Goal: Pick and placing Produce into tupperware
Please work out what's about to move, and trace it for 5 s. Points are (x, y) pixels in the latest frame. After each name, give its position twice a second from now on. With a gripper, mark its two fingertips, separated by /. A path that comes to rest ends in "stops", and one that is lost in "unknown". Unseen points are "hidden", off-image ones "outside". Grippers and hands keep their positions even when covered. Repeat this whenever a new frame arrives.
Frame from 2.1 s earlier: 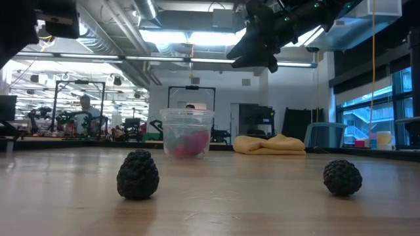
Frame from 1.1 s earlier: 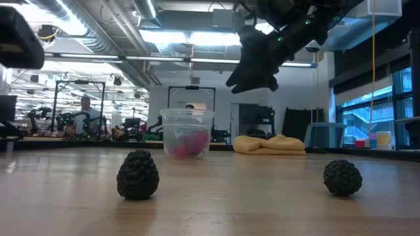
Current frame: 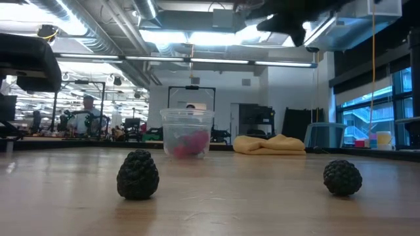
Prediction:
red raspberry: hidden hidden hidden hidden hidden (9, 128) (116, 106) (180, 99) (179, 115) (178, 129) (177, 136)
clear plastic container: (187, 134) (187, 134) (187, 134) (187, 134) (187, 134) (187, 134) (187, 134) (185, 134) (180, 133) stops
robot's left gripper: outside outside outside outside outside (32, 133)/(0, 131) (170, 78)/(166, 76) (183, 111)/(183, 111) (181, 123)/(181, 123) (181, 123)/(181, 123) (184, 120)/(184, 120)
robot's right gripper: (253, 17)/(253, 29) (293, 7)/(284, 30) (289, 52)/(278, 69) (289, 53)/(278, 70) (289, 53)/(278, 70) (288, 52)/(279, 70) (283, 47)/(275, 66) (275, 47)/(268, 65) stops

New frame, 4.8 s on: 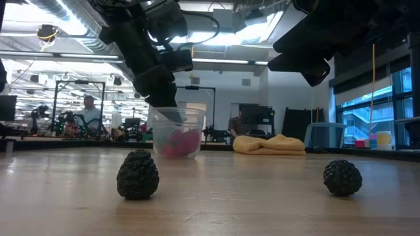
round blackberry: (343, 178) (343, 178) (343, 178) (343, 178) (343, 178) (343, 178) (342, 178) (340, 178) (335, 177) stops
robot's left gripper: (181, 123)/(181, 123) (204, 68)/(205, 65) outside outside outside outside outside outside outside stops
robot's right gripper: (275, 48)/(268, 65) (273, 44)/(267, 62) (269, 26)/(261, 51) outside/(250, 17) (315, 31)/(272, 56) (358, 137)/(289, 140) (387, 194)/(306, 178) (362, 193)/(319, 184) (353, 190)/(324, 185) (358, 189)/(320, 182) (354, 183)/(318, 178)

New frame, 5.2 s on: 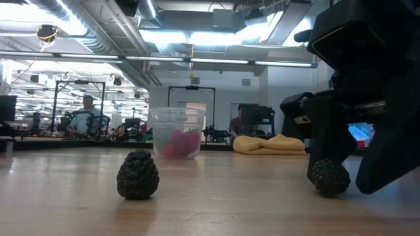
round blackberry: (331, 178) (331, 178) (331, 178) (328, 177) (301, 152) (218, 61) (205, 83) (191, 105) (189, 121) (188, 128) (188, 128)
robot's left gripper: outside outside outside outside outside outside (147, 1)/outside (146, 11)/(145, 1) stops
robot's right gripper: (359, 184)/(314, 178) (360, 171)/(299, 165) (358, 180)/(297, 171) (345, 196)/(302, 187) (317, 178)/(295, 177) (201, 48)/(201, 55) (178, 67)/(181, 72) (178, 105)/(182, 109) (184, 115)/(188, 117) (183, 113)/(188, 117) (171, 52)/(171, 65)

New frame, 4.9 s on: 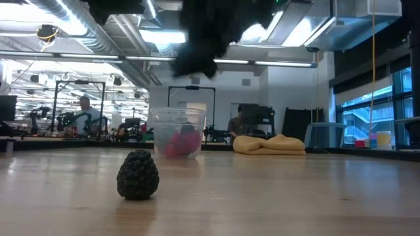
conical blackberry: (138, 175) (138, 175) (138, 175) (138, 175) (138, 175) (138, 175) (136, 175) (130, 175) (134, 175) (153, 144) (181, 87)
robot's left gripper: (145, 11)/(144, 1) outside outside outside outside (203, 30)/outside (194, 139)/(166, 127) (177, 182)/(150, 191) (162, 194)/(147, 202) (170, 184)/(160, 188) (203, 62)/(206, 53)
robot's right gripper: (174, 74)/(176, 84) (200, 9)/(195, 24) (268, 24)/(260, 40) (289, 59)/(281, 72) stops

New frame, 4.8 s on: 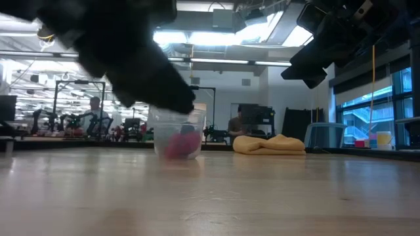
round blackberry: (188, 128) (188, 128) (188, 128) (185, 129) (185, 129) (181, 131) stops
conical blackberry: (178, 98) (184, 71) (176, 98) (175, 118) (175, 119) (174, 138) (173, 142) stops
robot's left gripper: (196, 104)/(196, 96) (195, 76)/(199, 69) (181, 104)/(185, 101) (177, 122)/(181, 119) (179, 120)/(183, 117) (195, 101)/(205, 91) (213, 10)/outside outside outside (231, 22)/outside (210, 49)/(214, 37)
robot's right gripper: (290, 62)/(282, 75) (288, 63)/(280, 75) (285, 65)/(278, 76) (283, 67)/(277, 77) (283, 67)/(277, 77) (283, 67)/(277, 77) (282, 64)/(276, 75) (274, 45)/(269, 59) (276, 56)/(276, 68) (300, 54)/(310, 59) (302, 80)/(313, 82)

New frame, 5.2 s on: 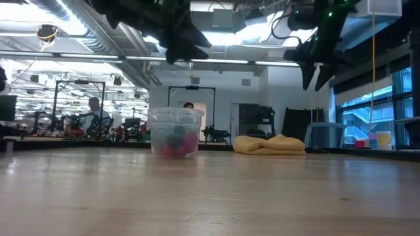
robot's left gripper: (208, 56)/(210, 46) (203, 61)/(205, 52) (203, 60)/(204, 52) (201, 64)/(202, 56) (197, 69)/(199, 61) (195, 71)/(197, 63) (194, 72)/(196, 65) stops
robot's right gripper: (304, 89)/(314, 90) (298, 97)/(319, 98) (289, 113)/(314, 113) (299, 120)/(324, 118) (298, 115)/(323, 113) (295, 126)/(320, 124) (304, 129)/(329, 126) (304, 143)/(329, 138) (300, 147)/(324, 143) (302, 152)/(325, 147) (301, 153)/(325, 148)

